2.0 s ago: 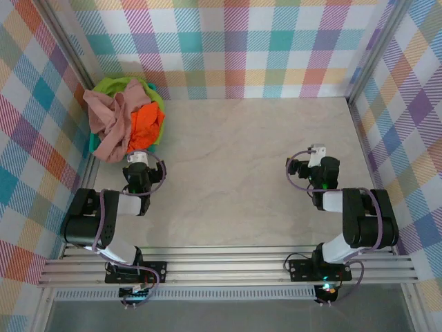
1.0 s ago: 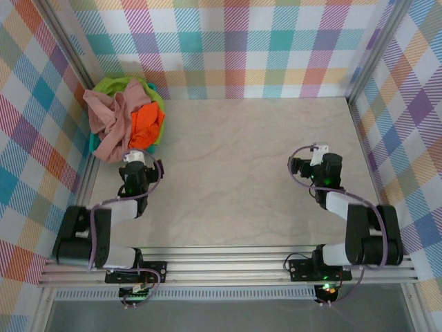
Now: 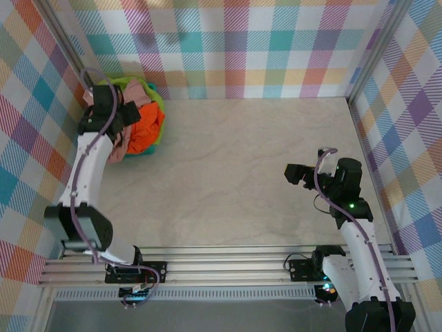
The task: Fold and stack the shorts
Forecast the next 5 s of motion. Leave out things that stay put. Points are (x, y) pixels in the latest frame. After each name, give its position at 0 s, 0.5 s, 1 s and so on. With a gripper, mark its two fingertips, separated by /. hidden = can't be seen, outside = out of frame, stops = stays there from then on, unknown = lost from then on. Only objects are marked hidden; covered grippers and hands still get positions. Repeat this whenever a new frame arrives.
pink drawstring shorts: (115, 118) (115, 118) (115, 118) (118, 91) (151, 67) (242, 97) (286, 141) (290, 162) stops
robot's left gripper: (107, 120)/(130, 111) (110, 120)/(121, 116) (118, 121)/(118, 121) (89, 56)/(89, 56) (169, 11)/(169, 11) (237, 33)/(237, 33) (208, 120)/(229, 112) (233, 138)/(252, 133) (237, 170)/(248, 163) (238, 173)/(246, 169) (244, 170)/(244, 170)
robot's right gripper: (286, 166)/(305, 167) (284, 169)/(302, 171) (284, 169)/(302, 171) (284, 167)/(301, 170) (286, 162)/(303, 165) (290, 156)/(308, 158) (285, 161)/(303, 169) (289, 167)/(307, 177) (291, 172)/(310, 182) (292, 173)/(311, 184) (298, 176)/(318, 188)

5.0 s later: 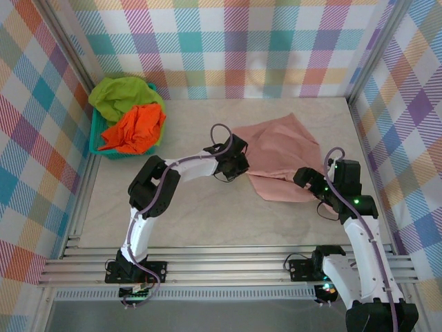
pink drawstring shorts: (290, 162) (269, 162) (243, 166) (242, 165) (242, 165) (238, 158) (230, 138) (218, 116) (228, 134) (241, 167) (245, 165)
robot's left gripper: (244, 170)/(244, 170) (202, 134)/(202, 134) (179, 166)/(179, 166) (178, 171)/(178, 170) (178, 170)/(178, 170) (175, 159)/(175, 158) (142, 79)/(142, 79) (101, 31)/(101, 31) (151, 34)/(151, 34) (197, 88)/(202, 86) (185, 93)/(206, 81)
robot's right gripper: (298, 176)/(318, 188) (293, 179)/(312, 192) (296, 190)/(308, 204) (294, 211)/(301, 224) (294, 209)/(297, 217) (300, 189)/(300, 190) (316, 117)/(316, 117) (331, 88)/(332, 88) (321, 111)/(322, 111) (306, 117)/(310, 122) (291, 102)/(304, 116)

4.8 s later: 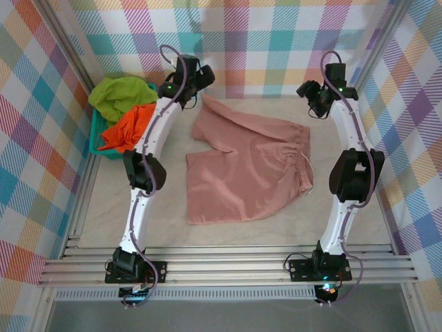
robot's left gripper: (189, 84)/(208, 73) (190, 158)/(210, 146) (207, 194)/(226, 184) (198, 209)/(218, 198) (187, 216)/(206, 204) (166, 215)/(183, 199) (167, 235)/(177, 222) (172, 238)/(180, 229) (176, 234)/(176, 234) (175, 223)/(175, 223) (174, 222)/(174, 222)
robot's right gripper: (301, 93)/(313, 107) (250, 118)/(264, 128) (232, 125)/(246, 133) (241, 120)/(256, 128) (253, 114)/(266, 124) (263, 115)/(277, 126) (272, 160)/(285, 171) (278, 168)/(291, 179) (280, 175)/(293, 186) (289, 196)/(300, 205) (292, 195)/(298, 201)

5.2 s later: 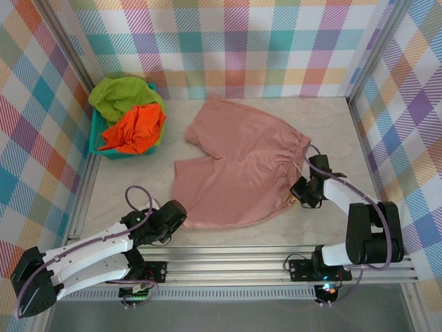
pink drawstring shorts: (238, 166) (230, 161) (227, 159) (236, 160) (240, 155) (247, 143) (250, 145) (251, 147) (243, 162) (236, 175) (235, 175)
robot's left gripper: (173, 221)/(173, 221) (156, 184)/(156, 183) (157, 136)/(157, 136) (177, 119)/(177, 119) (189, 104)/(189, 104) (195, 101)/(205, 93) (204, 112)/(222, 98) (207, 157)/(224, 145) (192, 183)/(209, 170) (188, 172)/(206, 159) (186, 191)/(204, 178)
robot's right gripper: (295, 196)/(295, 196) (302, 175)/(303, 176) (305, 180)/(306, 181) (307, 174)/(307, 174) (307, 159)/(307, 159) (312, 135)/(318, 151) (288, 115)/(297, 134) (290, 120)/(298, 139) (275, 140)/(283, 159) (271, 133)/(281, 149) (275, 140)/(282, 158)

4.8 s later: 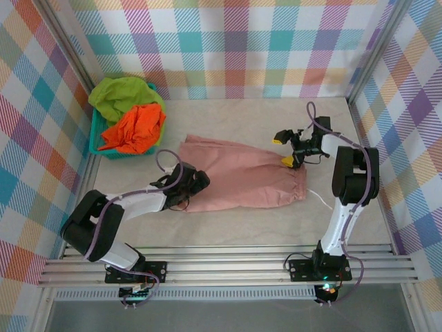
pink drawstring shorts: (235, 175) (235, 175) (235, 175) (235, 175) (234, 176) (234, 178) (233, 179) (270, 177) (272, 179) (264, 183) (257, 187)
robot's left gripper: (186, 192)/(204, 180) (188, 187)/(207, 175) (258, 161)/(266, 158) (272, 190)/(272, 190) (273, 190)/(273, 189) (273, 190)/(273, 189) (255, 187)/(266, 183) (223, 178)/(245, 173) (220, 192)/(237, 187) (226, 199)/(232, 197) (226, 199)/(233, 196)
robot's right gripper: (273, 142)/(282, 160) (279, 136)/(288, 151) (303, 165)/(316, 181) (301, 171)/(311, 184) (293, 173)/(302, 184) (290, 178)/(294, 181) (297, 176)/(298, 177) (323, 148)/(324, 148) (291, 142)/(292, 142) (262, 156)/(263, 155) (241, 169)/(245, 168)

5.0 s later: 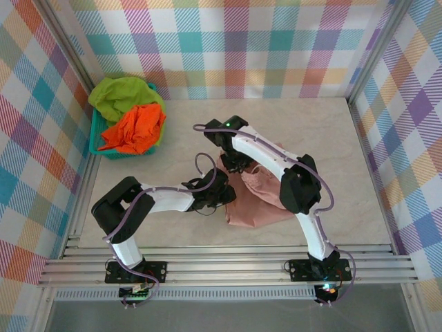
pink drawstring shorts: (257, 187) (257, 187) (257, 187) (255, 187) (253, 188) (253, 188) (254, 188) (255, 187) (272, 184) (308, 180) (327, 181)
robot's left gripper: (226, 199)/(233, 196) (209, 201)/(228, 192) (247, 166)/(262, 155) (241, 192)/(255, 180) (235, 177)/(251, 167) (231, 195)/(247, 185) (231, 194)/(247, 185) (231, 194)/(247, 185) (214, 174)/(231, 167) (196, 179)/(214, 171) (194, 178)/(213, 171)
robot's right gripper: (241, 169)/(244, 168) (228, 143)/(247, 148) (259, 169)/(274, 183) (272, 186)/(285, 203) (276, 171)/(291, 183) (275, 165)/(293, 171) (271, 175)/(285, 180) (268, 181)/(272, 183) (292, 170)/(293, 170) (331, 170)/(332, 170) (347, 169)/(365, 166)

